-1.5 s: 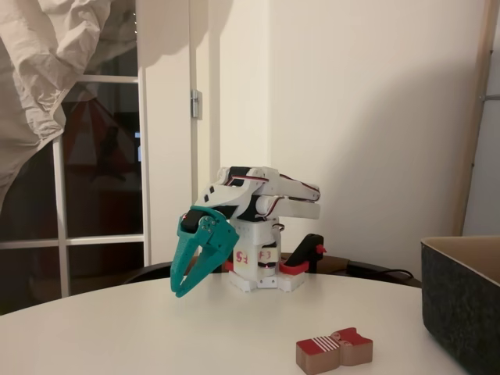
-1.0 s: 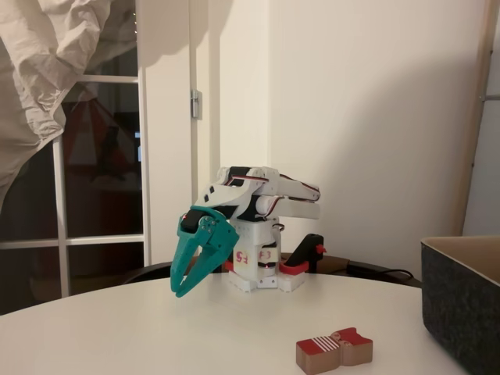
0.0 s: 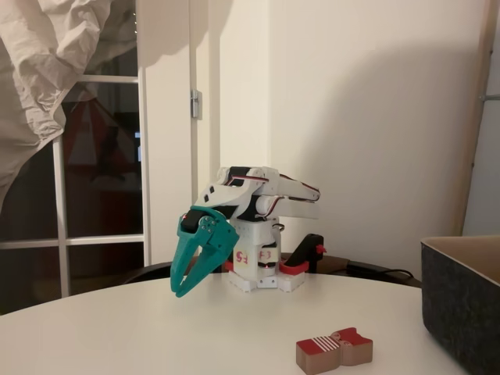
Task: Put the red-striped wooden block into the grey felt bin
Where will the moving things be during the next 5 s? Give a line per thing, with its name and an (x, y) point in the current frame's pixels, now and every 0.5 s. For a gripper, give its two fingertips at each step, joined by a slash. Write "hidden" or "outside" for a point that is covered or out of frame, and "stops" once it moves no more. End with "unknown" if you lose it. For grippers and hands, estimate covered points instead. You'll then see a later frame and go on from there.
gripper: (141, 252)/(140, 252) (141, 252)/(140, 252) (141, 252)/(140, 252) (141, 252)/(140, 252) (138, 228)/(138, 228) (150, 114)/(147, 112) (286, 103)/(264, 95) (348, 195)/(326, 184) (354, 257)/(333, 247) (378, 296)/(368, 296) (366, 325)/(354, 334)

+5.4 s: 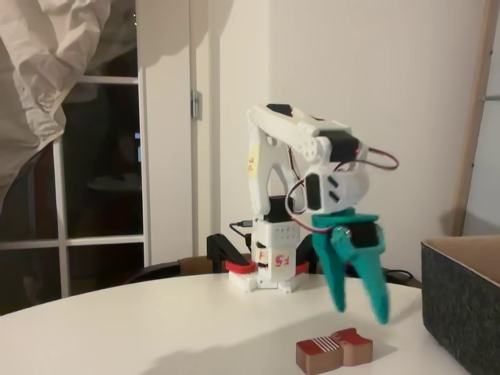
red-striped wooden block: (334, 351) (334, 351) (334, 351) (334, 351) (333, 350) (327, 349) (355, 308) (406, 238) (458, 169) (497, 189) hidden
gripper: (401, 317)/(394, 319) (390, 346)/(376, 353) (374, 360)/(356, 370) outside outside outside (353, 353)/(344, 354) (354, 190)/(342, 181) (483, 84)/(477, 72) outside outside

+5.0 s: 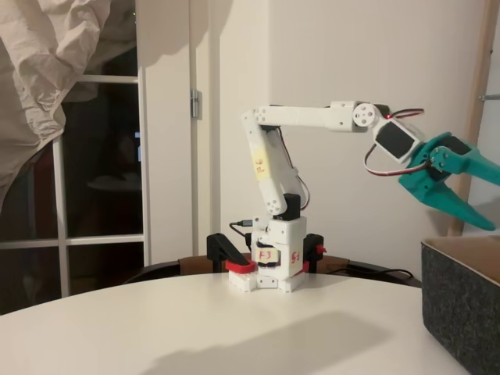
gripper: outside (498, 107)/outside (337, 29)/(322, 16) (179, 105)/(170, 97) (161, 229)/(157, 225) (159, 260)/(159, 259) stops

